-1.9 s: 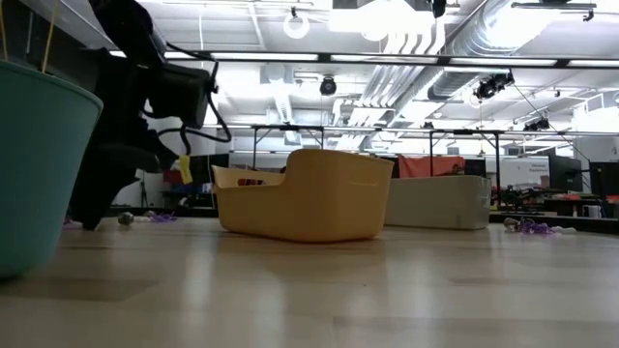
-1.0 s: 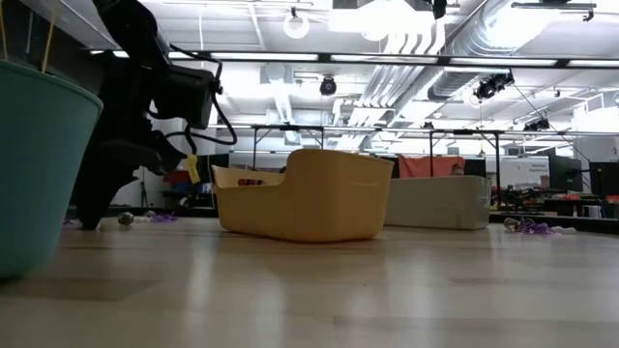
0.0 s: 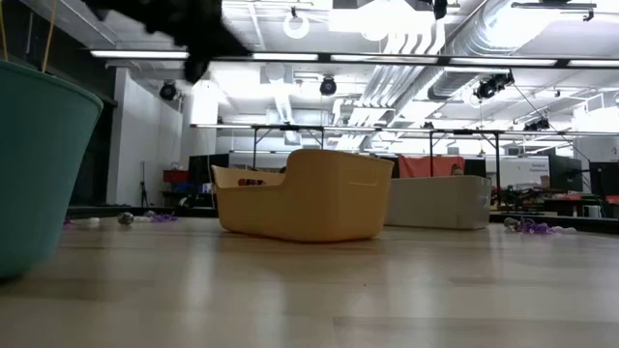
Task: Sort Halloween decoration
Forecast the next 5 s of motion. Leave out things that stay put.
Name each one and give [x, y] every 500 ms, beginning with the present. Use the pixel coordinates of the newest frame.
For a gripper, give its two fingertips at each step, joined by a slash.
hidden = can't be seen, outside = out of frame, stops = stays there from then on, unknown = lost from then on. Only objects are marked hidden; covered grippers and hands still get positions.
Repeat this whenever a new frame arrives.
robot's left gripper: [255, 54]/[255, 54] outside [293, 1]/[293, 1] [307, 67]/[307, 67] [303, 148]/[303, 147] [288, 168]/[285, 166] [276, 37]/[276, 28] [245, 6]/[245, 6] [244, 9]/[244, 9] stops
robot's right gripper: outside outside outside outside outside outside outside outside [452, 96]/[452, 96] [544, 204]/[548, 204] [534, 217]/[554, 218]

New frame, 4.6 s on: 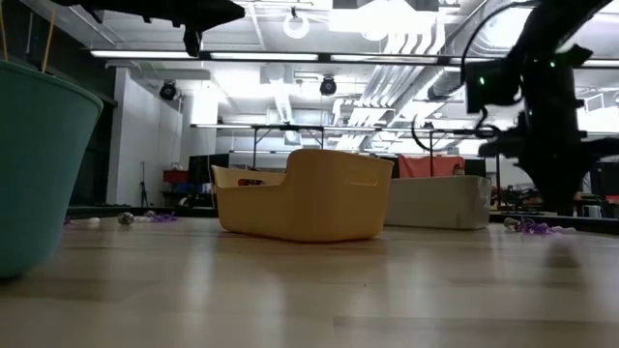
dark purple spider ring: [541, 228] [541, 228] [541, 228] [541, 228] [544, 223] [516, 126] [480, 108] [443, 114] [414, 119] hidden hidden
robot's left gripper: [244, 14]/[244, 14] [244, 14]/[244, 14] [244, 14]/[244, 14] [244, 15]/[244, 15] [243, 17]/[243, 17] [243, 17]/[243, 17] outside stops
robot's right gripper: [555, 213]/[565, 213] [533, 217]/[553, 217] [531, 225]/[552, 226] [540, 225]/[544, 226] [548, 224]/[548, 224] [472, 125]/[472, 125] [388, 6]/[388, 6] [378, 13]/[378, 13] [424, 144]/[424, 144] [428, 201]/[428, 201] [423, 208]/[424, 208]

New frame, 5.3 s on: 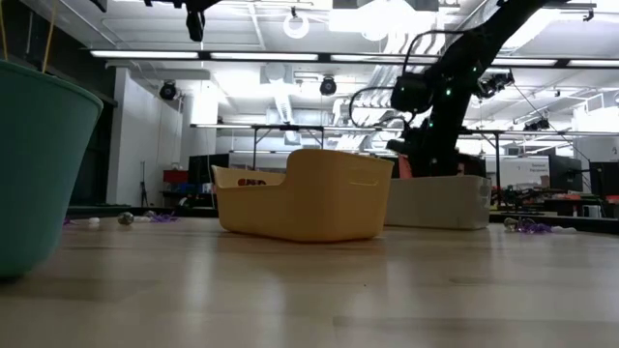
robot's left gripper: outside outside outside outside [184, 105]/[187, 104] [79, 178]/[79, 178] [73, 199]/[64, 198] [73, 206]/[63, 207] [75, 207]/[66, 210] [70, 217]/[61, 220] [69, 218]/[64, 220]
robot's right gripper: [416, 195]/[428, 197] [385, 64]/[390, 73] outside outside outside outside [366, 1]/[366, 2] stops

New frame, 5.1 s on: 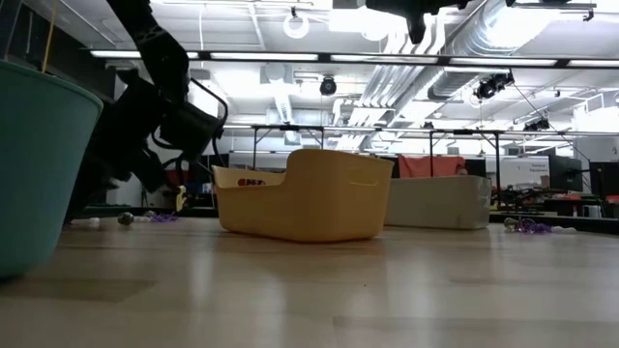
magenta spider ring: [67, 222] hidden [154, 154] hidden hidden [318, 39] [393, 106] hidden hidden hidden hidden
robot's left gripper: [67, 218]/[65, 219] [68, 214]/[68, 214] [164, 151]/[164, 151] outside outside [319, 37]/[319, 37] [396, 102]/[396, 102] [407, 132]/[408, 131] [384, 131]/[393, 129] [308, 42]/[314, 34] [251, 10]/outside
robot's right gripper: [367, 5]/[367, 5] [367, 5]/[367, 5] [367, 5]/[367, 5] outside outside outside outside outside outside outside outside

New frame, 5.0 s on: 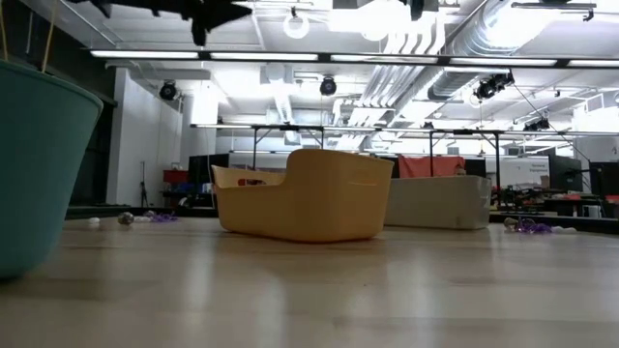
small metallic skull: [126, 218] [126, 218] [126, 218] [126, 218] [126, 218] [126, 218] [126, 218] [126, 218] [126, 218] [138, 204] [165, 168]
robot's left gripper: [251, 10]/outside outside outside [184, 95]/[192, 88] [132, 162]/[148, 161] [124, 197]/[137, 202] [112, 219]/[125, 224] [124, 223]/[132, 228] stops
robot's right gripper: outside outside outside outside [351, 10]/[351, 10] stops

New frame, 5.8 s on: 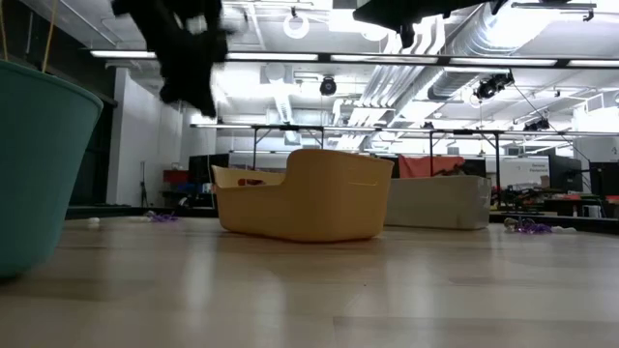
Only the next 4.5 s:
small metallic skull: [208, 110] hidden hidden hidden hidden hidden [3, 16] hidden hidden hidden
robot's left gripper: [214, 117]/[216, 113] outside outside outside outside outside outside [91, 7]/outside [172, 79]/[158, 81] [282, 13]/[287, 2]
robot's right gripper: [353, 18]/[353, 18] [353, 18]/[353, 18] [353, 20]/[353, 20] [355, 28]/[355, 28] [355, 28]/[355, 28] [355, 29]/[355, 29] [355, 29]/[355, 29] [358, 37]/[358, 38] [358, 38]/[358, 38] [359, 32]/[359, 32]

